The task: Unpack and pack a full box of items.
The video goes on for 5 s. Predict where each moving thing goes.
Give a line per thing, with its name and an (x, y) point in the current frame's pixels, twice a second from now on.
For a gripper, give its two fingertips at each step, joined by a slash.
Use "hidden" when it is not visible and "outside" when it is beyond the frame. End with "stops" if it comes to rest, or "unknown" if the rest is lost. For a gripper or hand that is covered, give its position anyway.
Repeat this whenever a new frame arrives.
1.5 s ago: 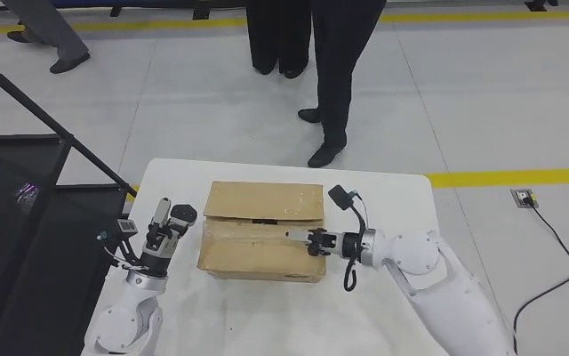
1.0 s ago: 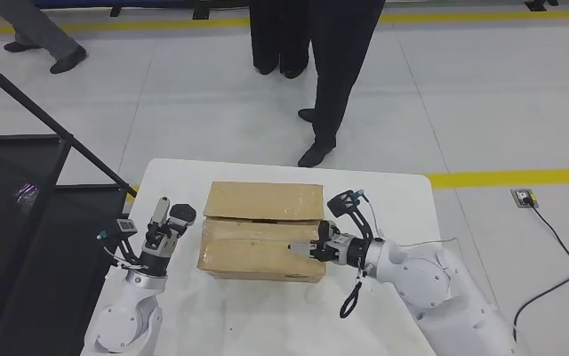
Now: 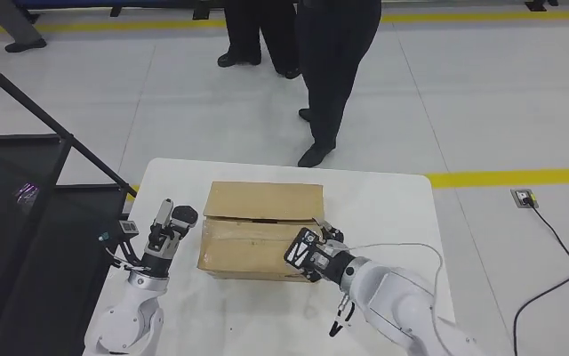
clear tape strip: hidden hidden hidden hidden hidden (258, 219) (240, 210) (221, 201) (209, 198) (200, 198) (199, 195)
robot's left gripper: (189, 208)/(166, 202) (188, 209)/(165, 203) (186, 208)/(162, 201) (185, 210)/(158, 198) (190, 219)/(160, 205) (197, 219)/(167, 205) (199, 220)/(171, 203) (199, 218)/(171, 199) (192, 214)/(159, 195) (192, 218)/(159, 198) (188, 224)/(155, 204)
robot's right gripper: (286, 268)/(319, 216) (295, 248)/(308, 224) (301, 236)/(301, 236) (295, 221)/(295, 220) (276, 205)/(276, 204) (276, 207)/(276, 207) (260, 180)/(260, 180) (228, 173)/(228, 173) (205, 175)/(205, 175) (193, 175)/(193, 175) (203, 165)/(203, 165)

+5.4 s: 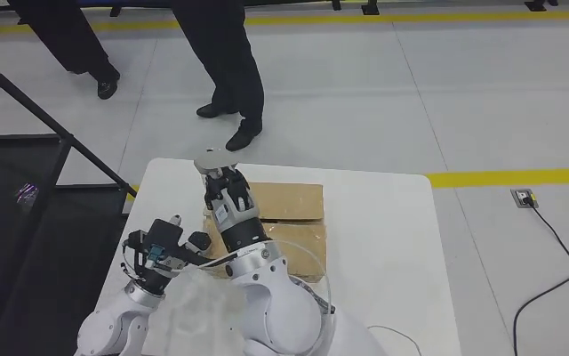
clear tape strip: (204, 189) (201, 188) (201, 189) (202, 189) (203, 189) (203, 193) (205, 196) (216, 200) (228, 203) (234, 204) (232, 204)
robot's left gripper: (207, 236)/(174, 216) (224, 239)/(200, 220) (220, 234)/(192, 213) (221, 230)/(205, 216) (222, 229)/(211, 219) (214, 220)/(213, 219) (185, 203)/(185, 202) (182, 207)/(182, 207) (179, 206)/(179, 206) (183, 207)/(183, 206) (177, 206)/(176, 206)
robot's right gripper: (208, 150)/(208, 150) (204, 148)/(204, 148) (204, 150)/(204, 149) (205, 150)/(205, 150) (206, 149)/(206, 149) (207, 148)/(207, 147) (216, 156)/(217, 155) (251, 167)/(251, 167) (275, 175)/(275, 175) (282, 186)/(282, 185) (276, 186)/(277, 185)

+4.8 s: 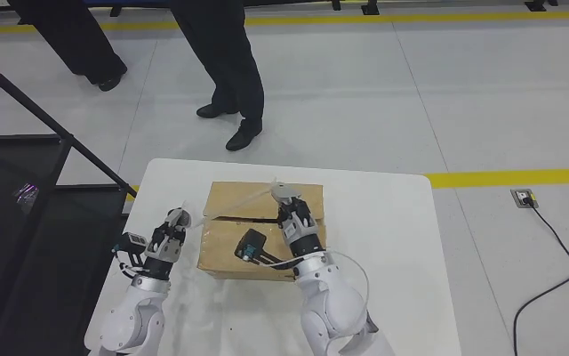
clear tape strip: (232, 204) (233, 205) (234, 205) (237, 207) (242, 209) (247, 211) stops
robot's left gripper: (180, 207)/(180, 207) (178, 206)/(177, 206) (179, 206)/(179, 206) (184, 206)/(184, 206) (187, 208)/(187, 208) (188, 211)/(187, 210) (191, 216)/(184, 211) (191, 218)/(179, 210) (168, 212)/(147, 204) (205, 215)/(178, 197) (211, 200)/(206, 194)
robot's right gripper: (279, 186)/(279, 185) (272, 187)/(272, 186) (279, 191)/(279, 191) (284, 196)/(284, 195) (291, 200)/(291, 200) (297, 204)/(297, 204) (299, 210)/(299, 210) stops

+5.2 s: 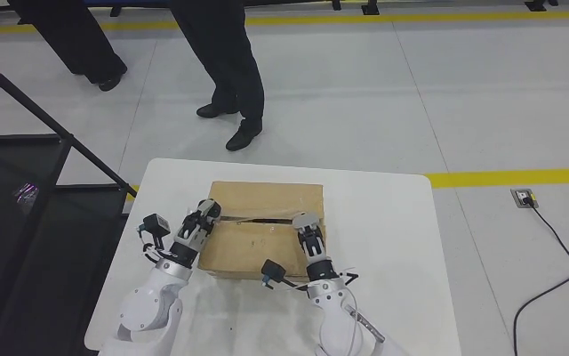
robot's left gripper: (214, 200)/(211, 196) (210, 201)/(208, 197) (216, 203)/(215, 200) (217, 203)/(216, 199) (218, 203)/(218, 202) (219, 203)/(219, 203) (219, 203)/(219, 203) (218, 201)/(218, 201) (209, 198)/(209, 198) (180, 202)/(180, 202) (175, 208)/(175, 207)
robot's right gripper: (302, 213)/(302, 213) (302, 216)/(302, 216) (302, 219)/(301, 218) (302, 219)/(302, 219) (301, 221)/(301, 221) (305, 223)/(301, 214) (311, 223)/(306, 214) (303, 210)/(303, 200) (273, 207)/(273, 207) (254, 207)/(254, 207) (227, 216)/(226, 216)

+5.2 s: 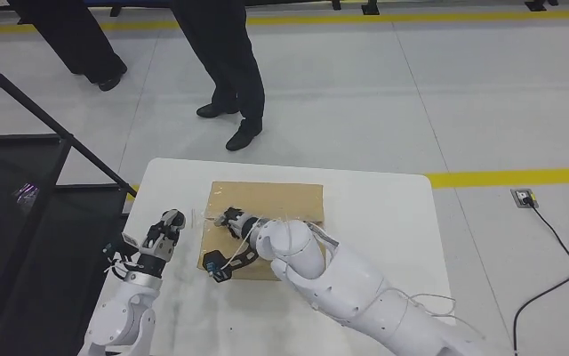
robot's right gripper: (220, 217)/(220, 216) (222, 219)/(222, 218) (236, 224)/(236, 224) (249, 223)/(249, 223) (259, 219)/(259, 218) (249, 223)/(249, 222) (269, 227)/(268, 226) (287, 225)/(287, 224) (303, 223)/(303, 222) (312, 216)/(312, 216) (275, 211)/(275, 211)

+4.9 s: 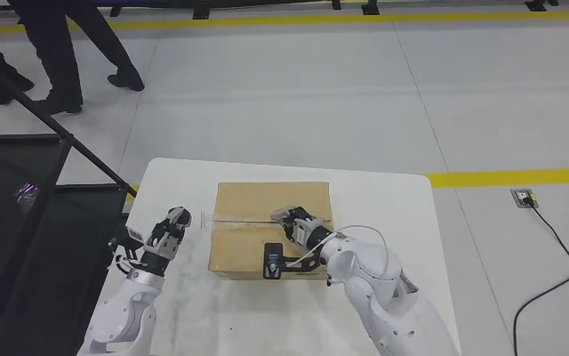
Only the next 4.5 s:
robot's left gripper: (182, 206)/(181, 206) (176, 207)/(176, 207) (173, 211)/(173, 211) (176, 212)/(176, 211) (174, 213)/(173, 213) (174, 214)/(174, 213) (173, 213)/(172, 213) (178, 211)/(177, 211) (182, 209)/(181, 209) (199, 206)/(198, 206)
robot's right gripper: (274, 211)/(274, 211) (269, 212)/(269, 211) (263, 209)/(263, 208) (250, 209)/(250, 209) (247, 215)/(247, 214) (246, 219)/(246, 219) (258, 217)/(259, 217) (278, 215)/(278, 215) (305, 212)/(305, 212) (300, 208)/(300, 208)

